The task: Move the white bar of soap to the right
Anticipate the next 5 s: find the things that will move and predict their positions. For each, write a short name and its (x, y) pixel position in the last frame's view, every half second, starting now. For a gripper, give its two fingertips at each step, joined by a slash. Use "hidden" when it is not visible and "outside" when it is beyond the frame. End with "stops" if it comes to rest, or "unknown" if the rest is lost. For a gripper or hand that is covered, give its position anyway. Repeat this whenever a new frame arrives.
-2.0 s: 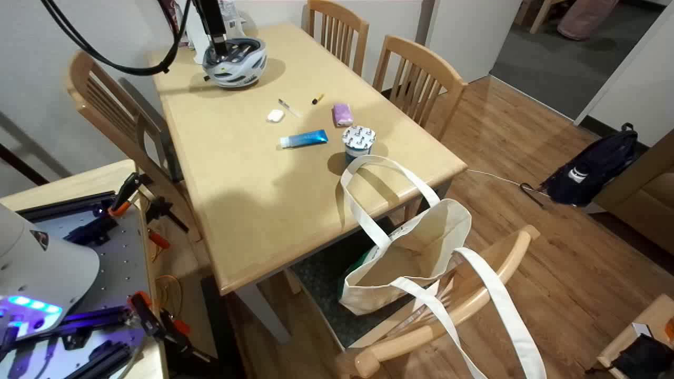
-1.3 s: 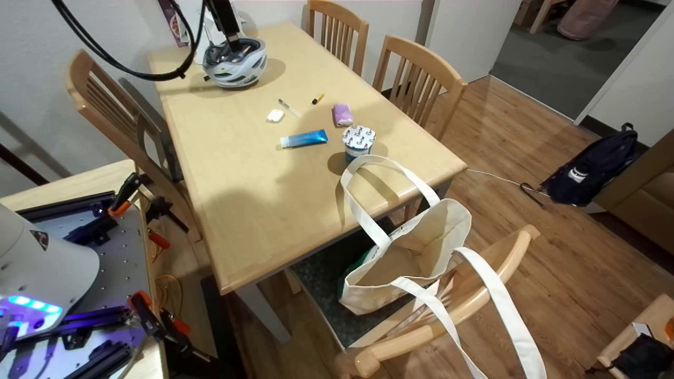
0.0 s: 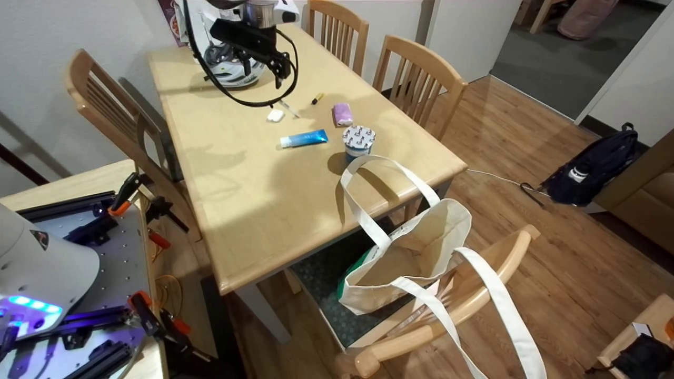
gripper: (277, 87)/(250, 75) (276, 103)/(248, 94) (274, 107)/(247, 98) (268, 113)/(242, 109) (275, 112)/(249, 111) (282, 115)/(258, 115) (284, 120)/(262, 119) (279, 119)/(267, 118) (282, 119)/(270, 117) (277, 108)/(265, 105) (275, 106)/(264, 104)

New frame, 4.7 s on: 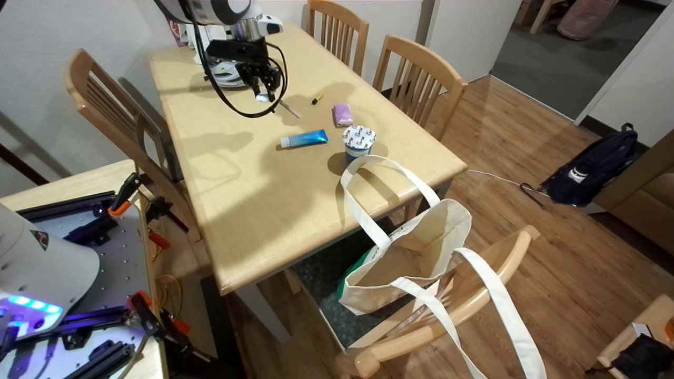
white bar of soap: (264, 98) (276, 112) (269, 133) (260, 155) (252, 176) (248, 194) (256, 200) (256, 202) stops
gripper: (272, 101)/(260, 98) (283, 116)/(273, 114) (270, 152)/(266, 148) (261, 160)/(259, 154) (252, 183)/(251, 179) (249, 201)/(247, 197) (259, 207)/(255, 201) (258, 211)/(255, 202) (261, 210)/(255, 201) (266, 218)/(254, 201) (263, 219)/(253, 200)

